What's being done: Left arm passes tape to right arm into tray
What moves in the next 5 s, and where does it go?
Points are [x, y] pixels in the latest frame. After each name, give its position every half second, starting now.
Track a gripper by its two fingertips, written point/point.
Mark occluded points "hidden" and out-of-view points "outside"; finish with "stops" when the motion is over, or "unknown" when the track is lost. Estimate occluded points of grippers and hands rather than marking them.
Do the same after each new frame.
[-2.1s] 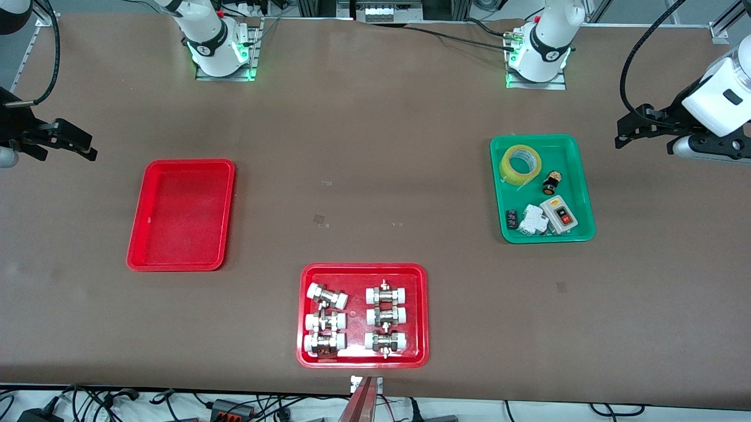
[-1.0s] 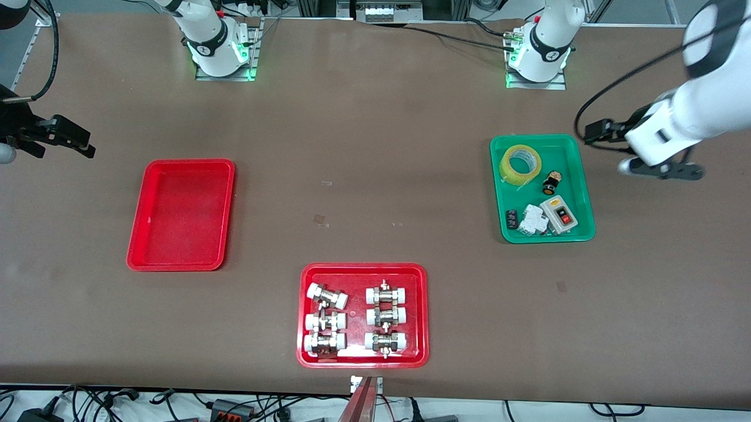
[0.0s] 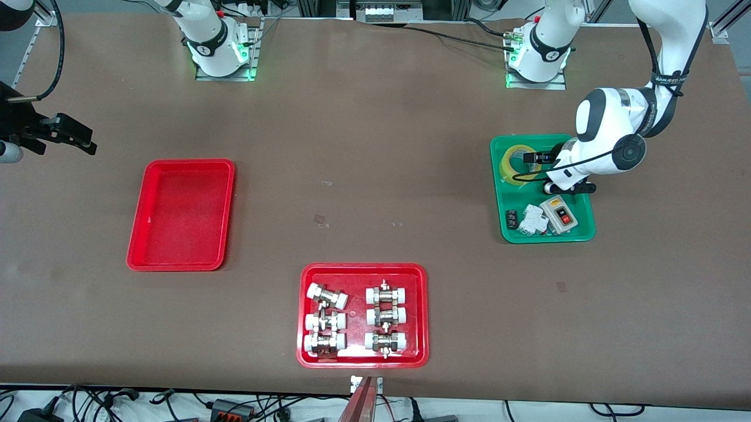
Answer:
yellow tape roll: [520, 164] [520, 164] [520, 163] [521, 166] [519, 163] [460, 132] [416, 116] [385, 110] [380, 120] stops
robot's left gripper: [526, 159]/[554, 159] [526, 161]/[547, 160] [532, 161]/[538, 161] [533, 163]/[540, 163] [540, 164]/[547, 164] [480, 133]/[487, 134] [421, 110]/[428, 112] [401, 106]/[408, 107] [398, 115]/[405, 115] stops
robot's right gripper: [45, 150]/[92, 151] [45, 150]/[92, 150] [45, 150]/[92, 150] [45, 150]/[92, 150] [59, 152]/[104, 150] [114, 173]/[154, 168] [181, 174]/[216, 162] [252, 154]/[280, 133] [303, 131]/[334, 112] [344, 116]/[379, 100] [349, 126]/[383, 112]

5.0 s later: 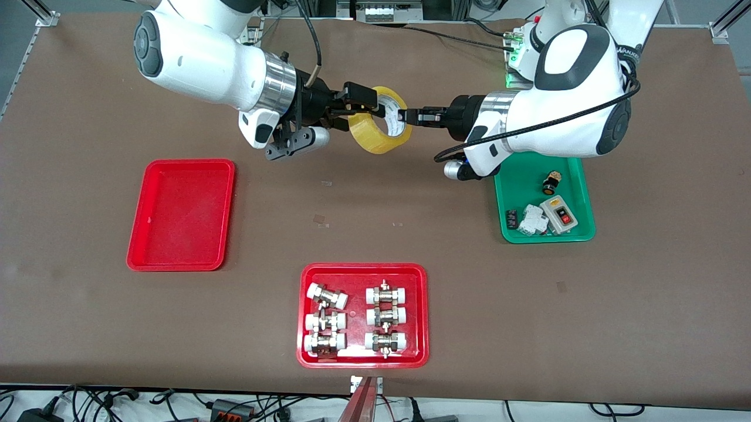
yellow tape roll: [380, 120] [380, 120] [380, 120] [380, 120] [380, 120] [379, 121] [309, 160] [231, 204] [201, 214] [191, 210] [183, 208]
robot's left gripper: [398, 116]/[405, 116] [398, 116]/[405, 116] [398, 116]/[405, 116] [398, 116]/[405, 116] [398, 116]/[405, 116] [410, 120]/[437, 121] [512, 133]/[548, 140] [577, 140]/[622, 151] [588, 127]/[636, 135] [636, 140]/[685, 144] [649, 135]/[701, 138]
robot's right gripper: [349, 126]/[383, 113] [350, 127]/[381, 116] [351, 124]/[382, 113] [356, 117]/[378, 110] [359, 115]/[377, 109] [358, 116]/[377, 109] [327, 149]/[343, 147] [211, 206]/[219, 209] [180, 209]/[186, 208] [176, 204]/[181, 202] [170, 206]/[176, 203]

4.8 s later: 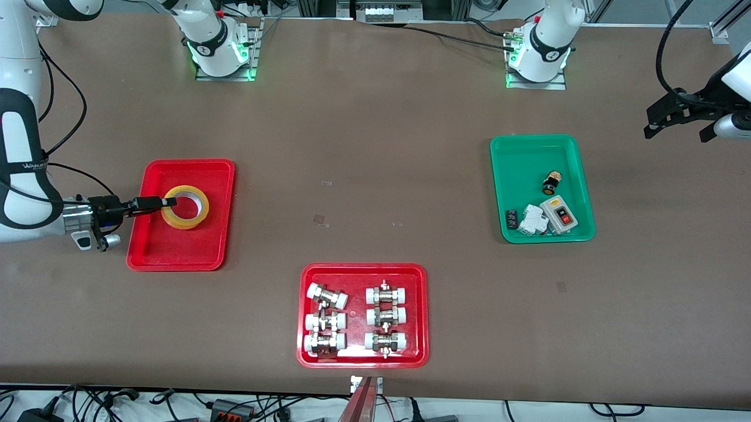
robot's right gripper: [170, 205]/[175, 201] [173, 207]/[178, 204] [168, 210]/[177, 203] [155, 217]/[170, 208] [148, 217]/[170, 206] [110, 208]/[143, 199] [88, 182]/[129, 182] [42, 199]/[91, 200] [24, 206]/[75, 207] [46, 180]/[94, 182] [43, 158]/[92, 159]

